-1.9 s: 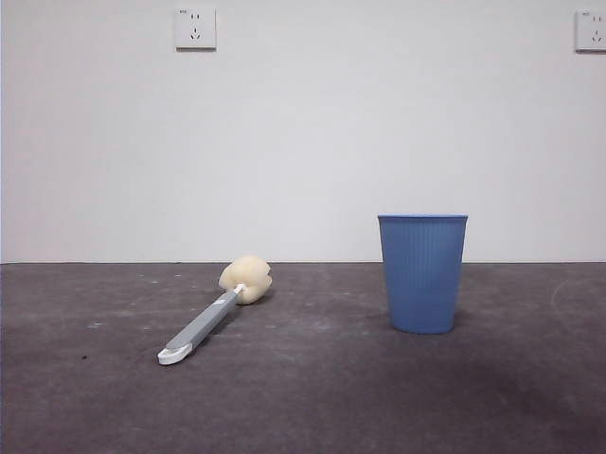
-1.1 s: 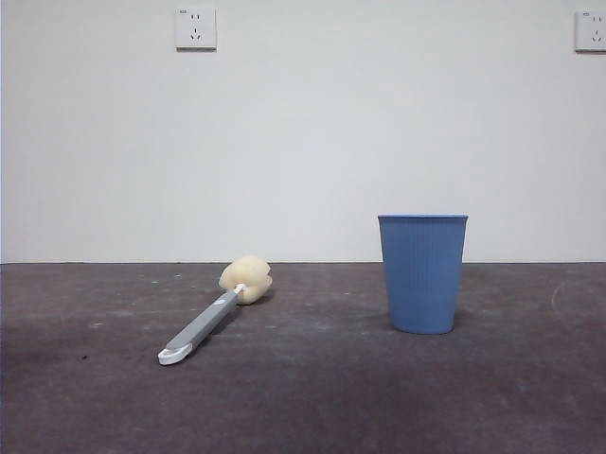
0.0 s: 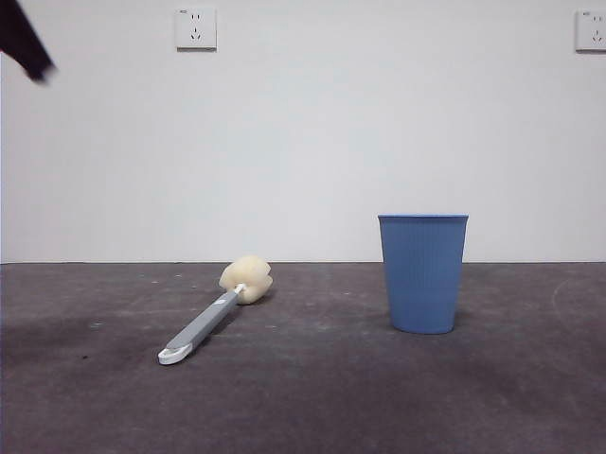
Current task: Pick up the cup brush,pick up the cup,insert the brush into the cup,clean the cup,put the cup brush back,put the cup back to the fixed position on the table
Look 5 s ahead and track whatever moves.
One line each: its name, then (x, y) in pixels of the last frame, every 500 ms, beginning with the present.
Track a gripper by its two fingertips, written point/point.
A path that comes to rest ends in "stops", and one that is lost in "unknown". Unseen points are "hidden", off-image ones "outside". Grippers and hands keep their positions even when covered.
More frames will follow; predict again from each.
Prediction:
cup brush with grey handle and cream sponge head: (219, 308) (219, 308) (219, 308) (216, 308) (194, 192) (136, 113) (110, 103) (108, 103) (117, 107) (170, 133) (198, 159)
blue ribbed plastic cup: (422, 271) (422, 271) (422, 271) (422, 271) (422, 271) (422, 271) (422, 271) (422, 271) (434, 264) (469, 222) (475, 187)
left gripper: (0, 109)/(44, 80) (128, 282)/(216, 277) (149, 315)/(209, 321) (161, 337)/(190, 348) (128, 214)/(149, 223) (51, 132)/(70, 136) (12, 120)/(30, 123) (11, 120)/(29, 123) (15, 124)/(32, 127) (30, 146)/(46, 152) (28, 171)/(45, 177)
right gripper: outside outside outside outside (523, 27)/(598, 119) (433, 198)/(523, 227) (387, 266)/(473, 275) (375, 262)/(453, 270) (391, 261)/(451, 259) (433, 250)/(472, 215) (465, 236)/(481, 183)

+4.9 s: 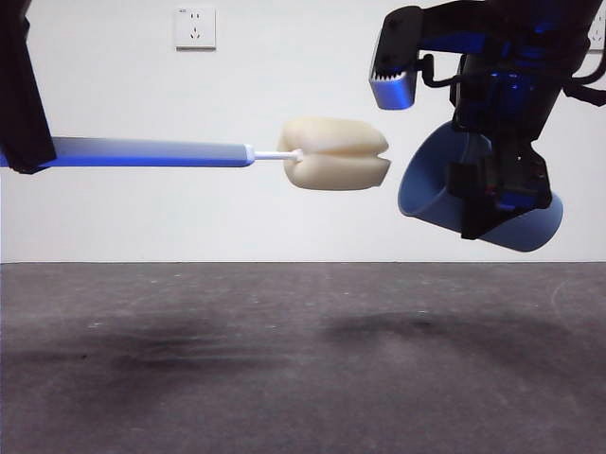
cup brush with grey handle and cream sponge head: (187, 154) (239, 177) (240, 178) (215, 173) (232, 191) (195, 196) (57, 101) (154, 147) (199, 270) (202, 300) (202, 308)
blue ribbed plastic cup: (477, 189) (464, 179) (413, 185) (413, 187) (413, 189) (413, 190) (426, 175) (440, 71) (486, 8) (473, 55) (446, 136)
left gripper: (19, 166)/(36, 171) (65, 192)/(83, 198) (113, 187)/(132, 195) (48, 175)/(66, 182) (78, 197)/(97, 204) (175, 237)/(194, 246) outside (125, 181)/(144, 189) (154, 292)/(175, 303) (155, 316)/(205, 317) (146, 276)/(222, 263)
right gripper: (465, 236)/(483, 184) (463, 234)/(473, 178) (423, 247)/(438, 185) (424, 250)/(439, 187) (425, 253)/(439, 190) (424, 255)/(439, 192) (408, 225)/(434, 174) (384, 64)/(458, 59) outside outside (395, 136)/(475, 141)

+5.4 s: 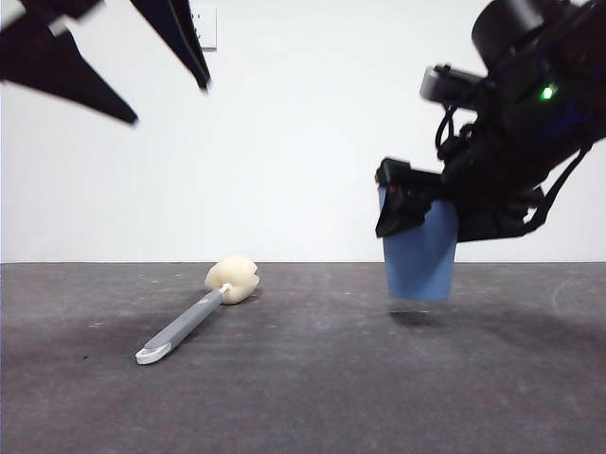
blue ribbed plastic cup: (419, 242) (419, 266) (418, 270) stops
left gripper: (134, 121)/(205, 89) (110, 91)/(181, 52) (100, 93)/(172, 54) (92, 99)/(163, 62) (83, 107)/(134, 83) (72, 119)/(87, 114) outside outside outside outside outside
right gripper: (378, 236)/(444, 239) (378, 260)/(445, 260) (380, 272)/(453, 270) (415, 216)/(501, 223) (476, 143)/(538, 155) (535, 101)/(547, 108) stops

